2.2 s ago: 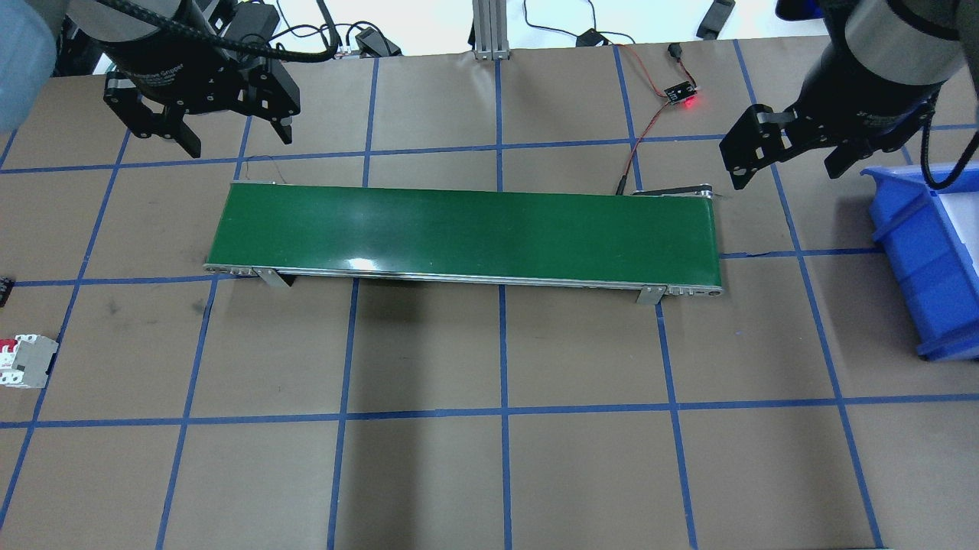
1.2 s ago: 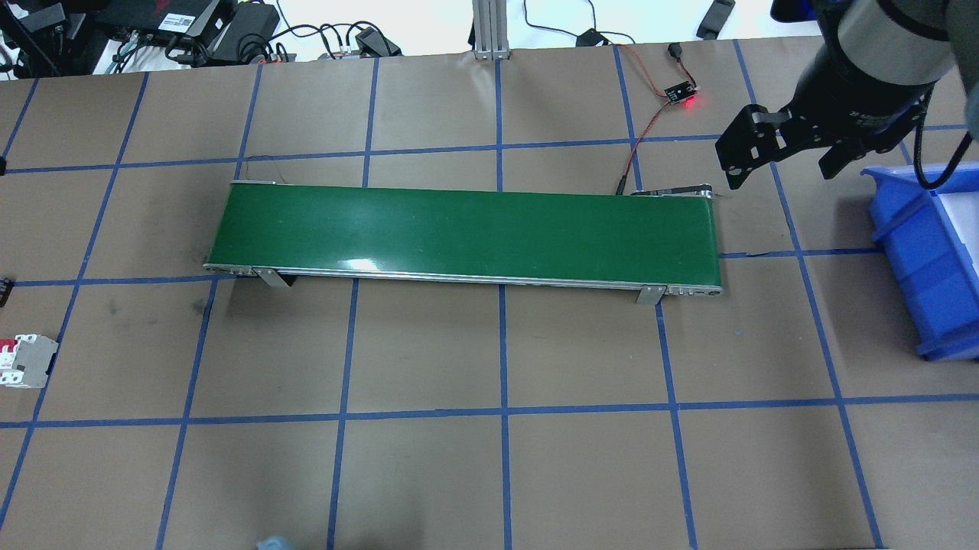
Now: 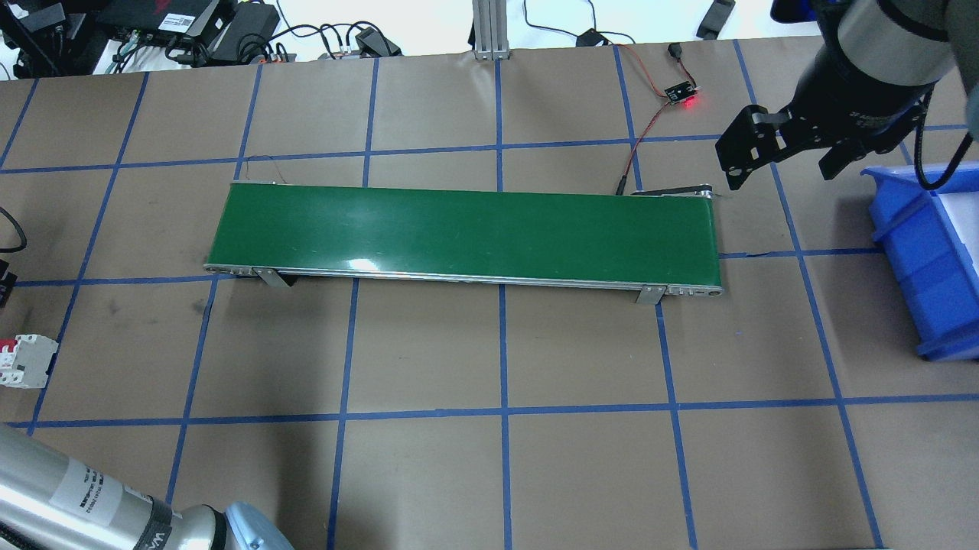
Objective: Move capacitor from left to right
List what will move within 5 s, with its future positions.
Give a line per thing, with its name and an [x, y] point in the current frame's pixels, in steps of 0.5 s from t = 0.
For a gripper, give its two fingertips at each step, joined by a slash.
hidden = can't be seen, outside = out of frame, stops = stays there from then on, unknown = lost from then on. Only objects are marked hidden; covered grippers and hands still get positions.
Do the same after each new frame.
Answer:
dark cylindrical capacitor: [3, 290] [3, 290] [3, 290] [2, 288] [0, 284] hidden [119, 195] [206, 203] [238, 205] [257, 210] [277, 214]
robot's left gripper: outside/[11, 282] outside/[9, 283] outside/[13, 288] outside/[10, 291] outside outside/[16, 216] [123, 178]/[145, 180] [206, 200]/[226, 200] [235, 202]/[253, 203] [248, 209]/[267, 209] [262, 202]/[298, 199]

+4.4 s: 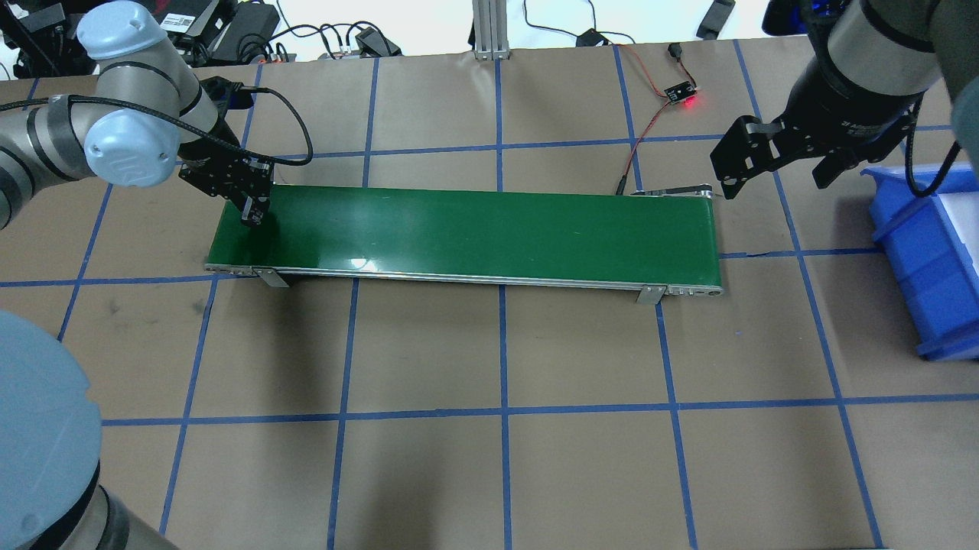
dark cylindrical capacitor: [254, 209] [273, 214] [299, 216] [325, 218] [351, 218] [379, 219] [405, 220] [428, 221] [456, 222] [486, 223] [512, 224]
robot's left gripper: [247, 207]/[266, 207] [258, 206]/[289, 203] [257, 196]/[316, 188] [235, 183]/[311, 176] [248, 180]/[325, 171] stops
robot's right gripper: [729, 190]/[814, 180] [729, 190]/[813, 180] [720, 185]/[801, 175] [657, 186]/[719, 184] [621, 204]/[669, 202] [642, 210]/[689, 207] [642, 215]/[689, 214] [633, 219]/[679, 222] [624, 214]/[670, 223] stops

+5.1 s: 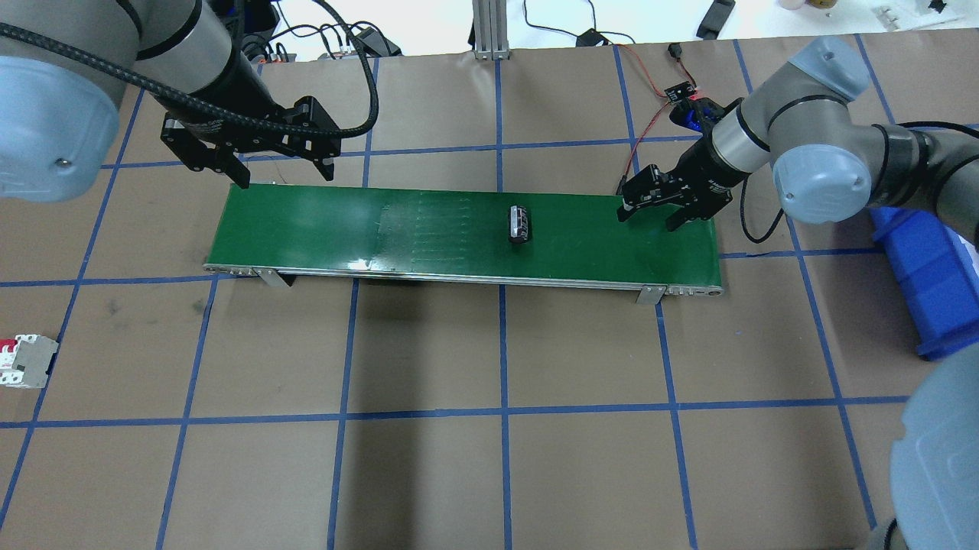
dark cylindrical capacitor: [520, 225] [547, 225] [573, 226] [600, 226] [628, 228] [654, 225] [676, 213] [697, 201] [832, 172] hidden [973, 220]
robot's right gripper: [624, 213]/[669, 222] [624, 213]/[669, 222] [624, 213]/[669, 222] [624, 214]/[669, 222] [625, 215]/[670, 223] [633, 221]/[676, 228] [645, 226]/[663, 229] [670, 202]/[690, 202] [804, 166]/[826, 161] outside outside

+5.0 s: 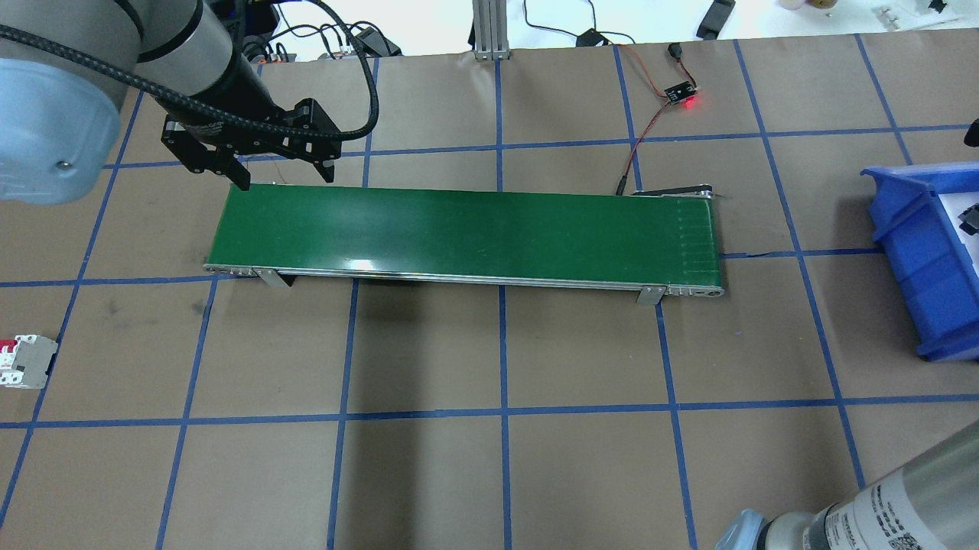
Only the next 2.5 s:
robot's right gripper: outside outside outside [821, 165]/[884, 134] [647, 175]/[722, 155] [627, 184]/[703, 165]

